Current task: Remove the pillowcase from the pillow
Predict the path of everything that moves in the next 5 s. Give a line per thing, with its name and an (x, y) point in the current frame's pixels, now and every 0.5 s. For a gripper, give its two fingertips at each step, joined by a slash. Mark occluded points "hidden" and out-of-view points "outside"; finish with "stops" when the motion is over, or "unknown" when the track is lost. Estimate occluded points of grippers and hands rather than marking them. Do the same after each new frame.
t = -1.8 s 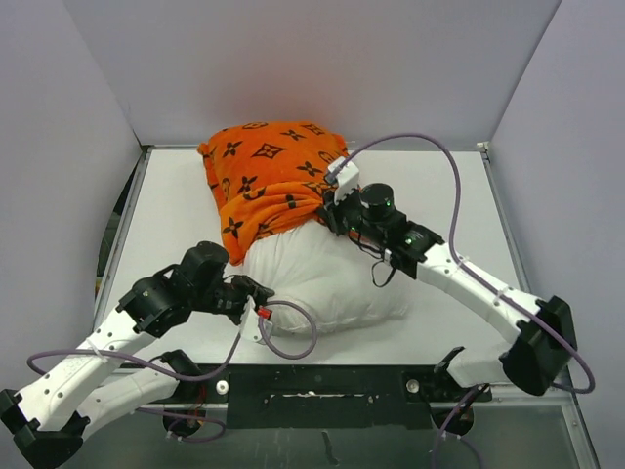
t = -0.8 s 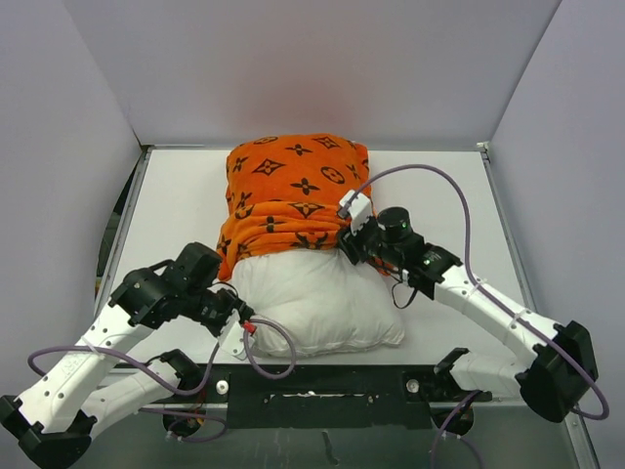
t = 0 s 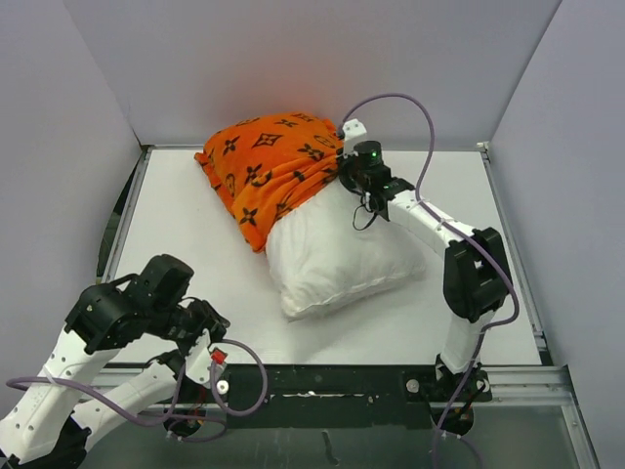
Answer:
white pillow: (311, 214) (309, 221) (308, 219) (311, 210) (319, 202) (293, 236) (287, 238) (287, 229) (284, 193) (294, 163) (316, 155)
orange patterned pillowcase: (270, 171) (271, 174) (271, 174) (272, 172) (285, 163) (281, 185) (277, 189) (276, 184) (277, 166) (286, 160) (297, 168)
robot's left gripper: (229, 326)/(224, 334) (276, 267)/(266, 306) (308, 284)/(289, 309) (315, 285)/(312, 287) (318, 115)/(321, 121) (292, 174)/(299, 219) (219, 202)/(234, 234) (198, 198)/(218, 226) (178, 167)/(208, 198) (152, 53)/(196, 82) (231, 124)/(249, 158)
robot's right gripper: (344, 169)/(349, 167) (343, 182)/(348, 181) (338, 189)/(342, 187) (342, 195)/(346, 193) (389, 162)/(429, 148) (377, 262)/(404, 227) (310, 356)/(304, 310) (293, 312)/(279, 284) (266, 247)/(266, 242) (316, 98)/(321, 94) (324, 100)/(329, 97)

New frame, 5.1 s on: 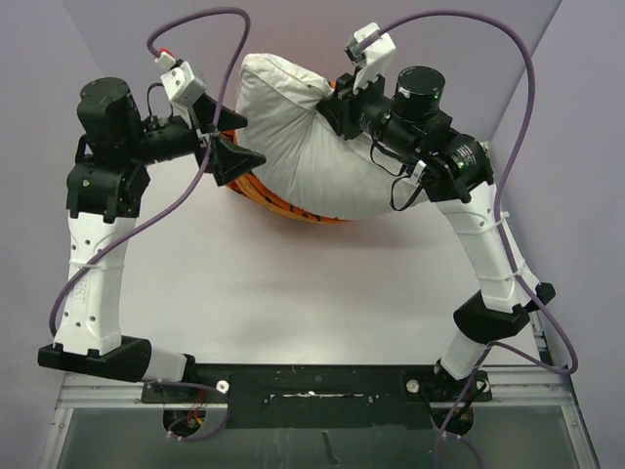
white pillow: (317, 154) (317, 151) (322, 156) (323, 162) (317, 160) (322, 165) (325, 152) (321, 139) (303, 133) (256, 142) (236, 149)
orange patterned pillowcase: (298, 168) (296, 166) (297, 167) (298, 168) (298, 167) (298, 184) (299, 191) (298, 190) (291, 190) (246, 200) (224, 210)
robot's left gripper: (246, 121)/(265, 156) (250, 88)/(276, 122) (284, 92)/(303, 127) (312, 118)/(328, 154) (308, 115)/(326, 147) (315, 149)/(321, 158) (306, 95)/(312, 101) (272, 61)/(281, 67) (269, 71)/(286, 87) (191, 76)/(219, 116) (214, 90)/(243, 140)
robot's right gripper: (319, 102)/(323, 99) (315, 100)/(319, 97) (322, 94)/(325, 92) (305, 119)/(307, 118) (276, 101)/(276, 101) (265, 107)/(265, 106) (424, 73)/(444, 64) (415, 175)/(444, 162) (349, 159)/(369, 145) (296, 135)/(299, 132) (280, 151)/(284, 148)

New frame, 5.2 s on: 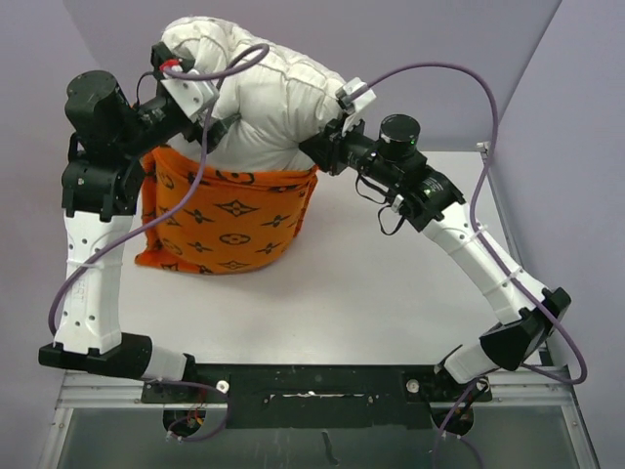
white pillow: (240, 149) (298, 141) (272, 154) (251, 172) (241, 187) (243, 193) (241, 195) (236, 192) (240, 186) stops
orange patterned pillowcase: (227, 212) (305, 209) (294, 218) (288, 227) (284, 226) (288, 226) (287, 216) (287, 208) stops
robot's left gripper: (206, 66)/(240, 113) (163, 92)/(211, 121) (211, 73)/(239, 140) (224, 103)/(246, 161) (215, 95)/(238, 158) (267, 160)/(270, 212) (269, 180)/(273, 228) (257, 167)/(272, 213) (267, 166)/(273, 182) (251, 158)/(258, 173) (246, 156)/(252, 171)
robot's right gripper: (302, 143)/(306, 140) (318, 127)/(322, 123) (269, 156)/(272, 151) (259, 186)/(260, 181) (251, 213)/(251, 207) (274, 226)/(274, 220) (283, 198)/(285, 194) (259, 197)/(262, 193) (290, 170)/(307, 153) (356, 146)/(379, 125) (331, 184)/(348, 161)

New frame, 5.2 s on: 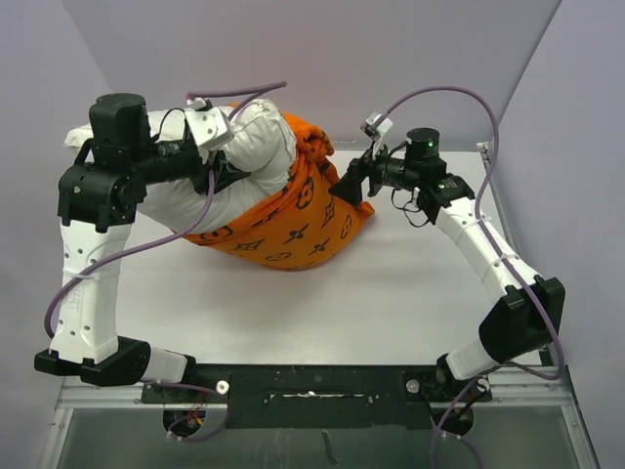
white pillow: (237, 186) (235, 186) (247, 184) (236, 183) (233, 186) (233, 187) (243, 190) (250, 191) (257, 181) (263, 172) (264, 171)
orange patterned pillowcase: (290, 206) (289, 206) (296, 208) (288, 203) (287, 205) (287, 206) (292, 213) (298, 220) (296, 216) (291, 210) (291, 209)
robot's left gripper: (243, 154)/(250, 170) (239, 156)/(246, 172) (235, 142)/(242, 157) (224, 144)/(233, 159) (224, 151)/(232, 167) (224, 155)/(232, 171) (229, 158)/(236, 174) (227, 153)/(235, 168) (231, 125)/(241, 137) (284, 119)/(293, 133) (282, 118)/(291, 132)
robot's right gripper: (329, 190)/(346, 170) (321, 185)/(322, 183) (355, 205)/(356, 204) (358, 173)/(379, 165) (285, 132)/(315, 117) (293, 144)/(305, 140) (325, 163)/(329, 163) (344, 190)/(347, 190) (349, 199)/(373, 183) (257, 259)/(259, 224) (250, 238)/(247, 213)

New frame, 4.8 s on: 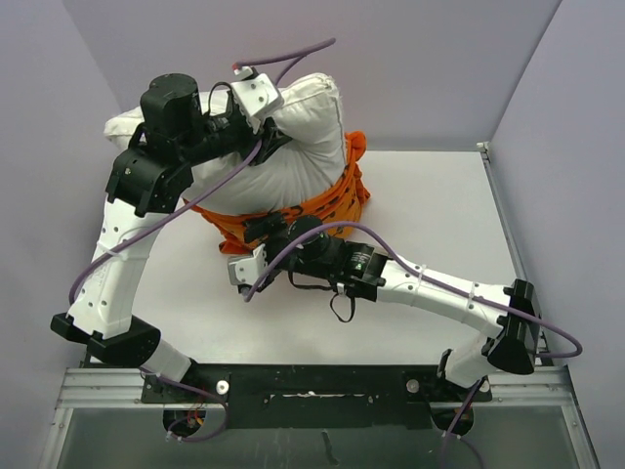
white pillow: (264, 171) (264, 170) (268, 170) (274, 169) (281, 172) (287, 177) (289, 178) (290, 178) (288, 176) (286, 174) (267, 161)
orange patterned pillowcase: (291, 209) (291, 208) (297, 208) (303, 209) (307, 210) (308, 214) (311, 214) (314, 214) (324, 209) (335, 203) (321, 196)
robot's left gripper: (283, 119)/(292, 133) (282, 117)/(291, 131) (280, 116)/(289, 130) (280, 107)/(290, 120) (314, 121)/(322, 136) (325, 127)/(333, 142) (327, 126)/(334, 141) (327, 127)/(335, 142) (315, 123)/(324, 138) (286, 98)/(296, 111) (245, 86)/(256, 98)
robot's right gripper: (250, 249)/(246, 221) (255, 228)/(254, 212) (277, 240)/(277, 237) (307, 253)/(308, 250) (225, 289)/(220, 265) (226, 242)/(221, 225) (212, 223)/(208, 211) (234, 224)/(234, 222) (262, 255)/(263, 252) (265, 278)/(277, 248) (324, 214)/(358, 189)

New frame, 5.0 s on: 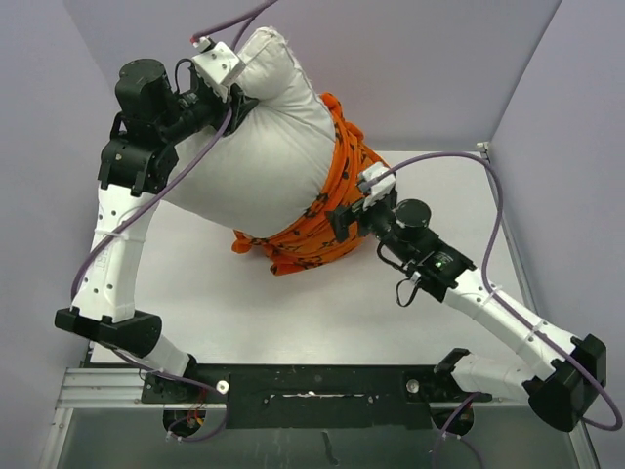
white pillow: (267, 161) (254, 161) (247, 163) (242, 166) (237, 168) (267, 191) (289, 208) (288, 208) (283, 207) (276, 202) (270, 196)
orange patterned pillowcase: (321, 196) (307, 183) (300, 177) (298, 177) (298, 179) (327, 195) (348, 206) (346, 206) (341, 205) (333, 204) (330, 200)
robot's left gripper: (246, 87)/(257, 98) (191, 75)/(202, 86) (175, 85)/(186, 95) (167, 88)/(178, 97) (154, 92)/(166, 100) (124, 63)/(138, 72) (207, 178)/(223, 207) (246, 205)/(254, 242) (252, 219)/(253, 230) (226, 211)/(229, 221) (212, 203)/(215, 213)
robot's right gripper: (323, 214)/(356, 189) (345, 257)/(378, 244) (305, 290)/(332, 272) (307, 269)/(324, 259) (358, 252)/(361, 252) (429, 237)/(433, 238) (428, 245)/(432, 246) (420, 240)/(424, 241) (418, 239)/(422, 239) (433, 224)/(437, 225) (452, 215)/(455, 217)

